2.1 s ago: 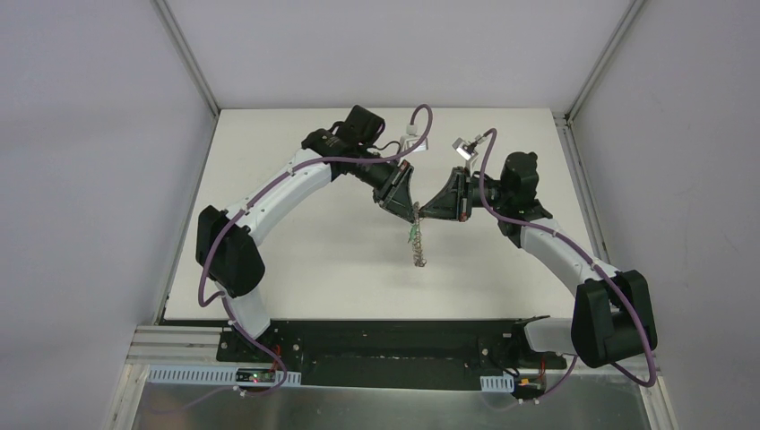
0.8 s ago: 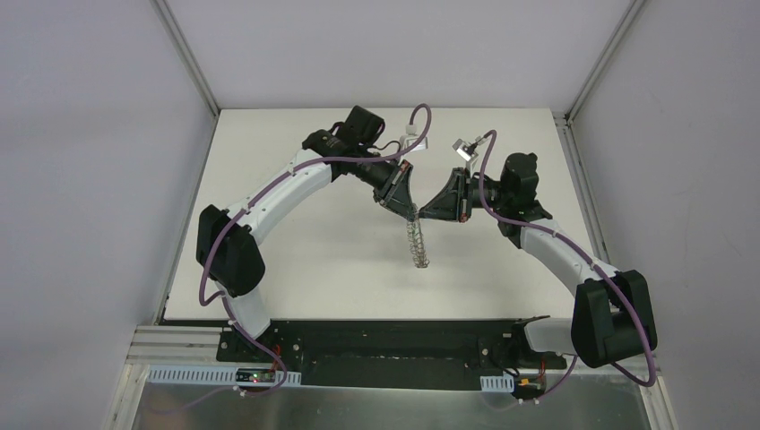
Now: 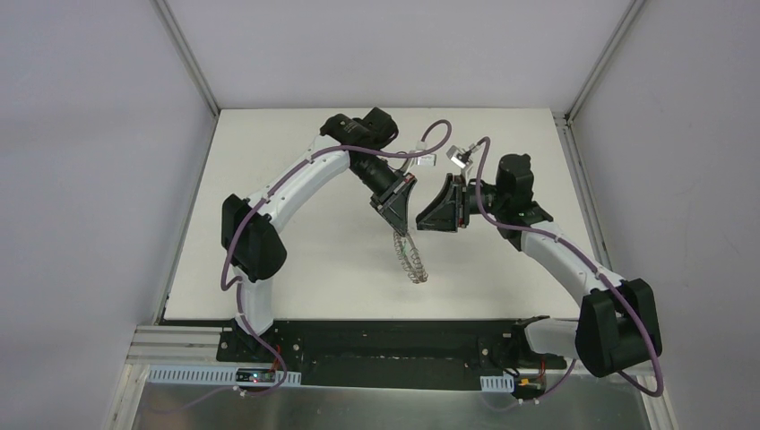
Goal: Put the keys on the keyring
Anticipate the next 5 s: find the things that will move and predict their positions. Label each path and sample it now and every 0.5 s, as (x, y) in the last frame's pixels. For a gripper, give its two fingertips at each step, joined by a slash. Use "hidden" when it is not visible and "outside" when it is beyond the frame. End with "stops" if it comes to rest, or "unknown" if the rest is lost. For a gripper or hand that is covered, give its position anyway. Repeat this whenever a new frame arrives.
large metal keyring disc with small loops: (410, 253) (411, 252) (410, 253) (409, 245) (410, 239) (414, 240) (422, 237) stops
key with green tag: (404, 245) (404, 243) (404, 242) (406, 235) (409, 231) (413, 228) (413, 234) (416, 232) stops
robot's left gripper: (408, 232)/(409, 233) (409, 233)/(409, 233) (408, 232)/(409, 233) (407, 222)/(409, 226) (411, 219)/(412, 221) (412, 222)/(412, 223) (415, 224)/(415, 225) (418, 225)/(418, 225) (422, 223)/(422, 223) (423, 217)/(424, 218) (411, 220)/(412, 222)
robot's right gripper: (417, 225)/(415, 220) (411, 228)/(411, 227) (409, 229)/(409, 229) (414, 216)/(414, 216) (415, 214)/(415, 214) (417, 212)/(417, 212) stops

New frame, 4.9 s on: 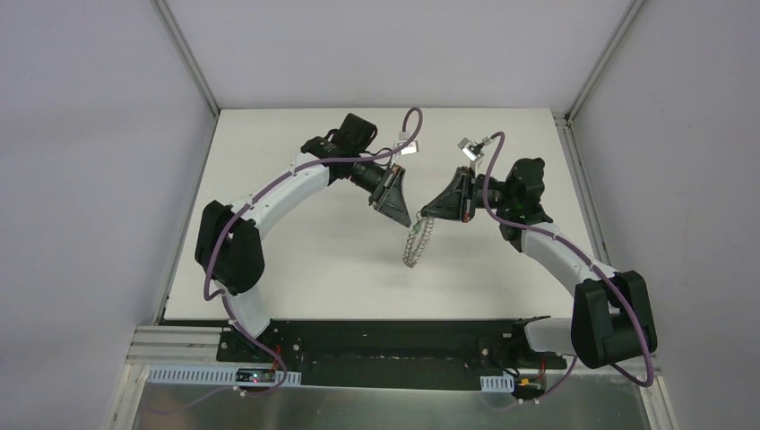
robot's left gripper: (412, 220)/(413, 221) (404, 218)/(406, 223) (407, 211)/(409, 220) (416, 224)/(418, 233) (424, 226)/(426, 233) (432, 226)/(432, 228) (431, 220)/(431, 221) (422, 226)/(423, 229) (428, 222)/(429, 227) stops

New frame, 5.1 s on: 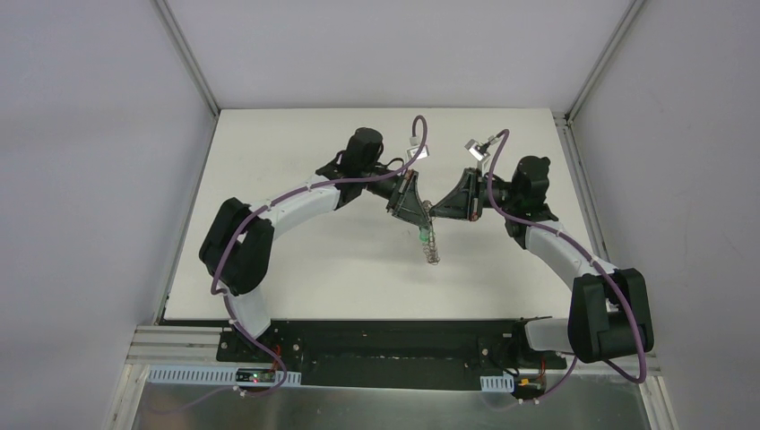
large metal keyring disc with small loops: (429, 233) (430, 234) (435, 234) (426, 234) (417, 235) (408, 216) (407, 226) (405, 241) (397, 251) stops
key with green tag: (423, 233) (423, 234) (424, 235) (419, 234) (407, 226) (401, 210) (388, 235) (375, 264) (369, 278) stops
robot's left gripper: (432, 222)/(432, 224) (433, 223)/(433, 225) (433, 225)/(433, 225) (426, 222)/(427, 223) (414, 216)/(415, 217) (407, 202)/(408, 203) (401, 220)/(402, 221) (384, 260)/(385, 260) (367, 276)/(371, 280) (355, 260)/(367, 275) (318, 201)/(342, 224)
robot's right gripper: (430, 210)/(430, 210) (431, 209)/(431, 209) (433, 208)/(433, 208) (432, 210)/(432, 210) (428, 210)/(428, 209) (441, 200)/(443, 196) (451, 193)/(453, 188) (453, 192)/(455, 187) (457, 189)/(460, 185) (462, 185)/(467, 179) (468, 183)/(489, 174)

